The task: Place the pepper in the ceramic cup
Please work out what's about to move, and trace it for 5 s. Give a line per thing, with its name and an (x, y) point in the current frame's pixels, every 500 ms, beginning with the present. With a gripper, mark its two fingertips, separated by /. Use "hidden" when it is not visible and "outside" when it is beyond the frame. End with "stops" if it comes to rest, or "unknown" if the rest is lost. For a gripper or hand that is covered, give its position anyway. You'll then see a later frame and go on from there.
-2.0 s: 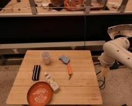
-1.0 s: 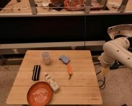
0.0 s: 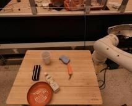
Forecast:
robot's right gripper: (96, 73)/(91, 59) (92, 71)/(86, 57) (88, 70)/(80, 57) (84, 70)/(76, 57) (82, 70)/(73, 58) (80, 70)/(71, 59) (79, 71)/(69, 61) (78, 72)/(68, 62) (77, 72)/(67, 64) (77, 72)/(66, 65) (77, 73)/(66, 66)

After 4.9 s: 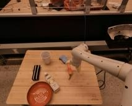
robot's right gripper: (77, 73)/(66, 66) (77, 73)/(66, 67) (77, 73)/(65, 68) (77, 73)/(65, 69) (76, 74)/(64, 70) (76, 74)/(64, 70) (76, 74)/(64, 70) (76, 74)/(64, 71) (76, 74)/(64, 72) stops

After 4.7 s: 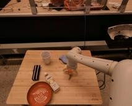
orange pepper: (70, 71) (70, 71) (70, 71) (69, 70) (66, 67) (63, 64) (60, 61) (57, 59) (55, 57) (53, 56) (51, 55)
robot's right gripper: (76, 75)/(64, 72) (76, 75)/(64, 73) (73, 75)/(67, 74) (69, 74)/(68, 74) (65, 72)/(65, 72) (62, 69)/(62, 69) (60, 66)/(59, 66) (57, 64)/(56, 63) (56, 62)/(55, 62) (53, 60)/(52, 60) (52, 60)/(51, 60)

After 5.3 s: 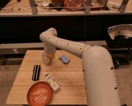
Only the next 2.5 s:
orange pepper: (50, 55) (49, 55) (48, 55) (46, 55) (45, 55) (45, 55)
robot's right gripper: (51, 60)/(50, 60) (50, 60)/(49, 60) (49, 60)/(47, 59) (49, 60)/(44, 60) (49, 60)/(42, 60) (48, 60)/(41, 60)

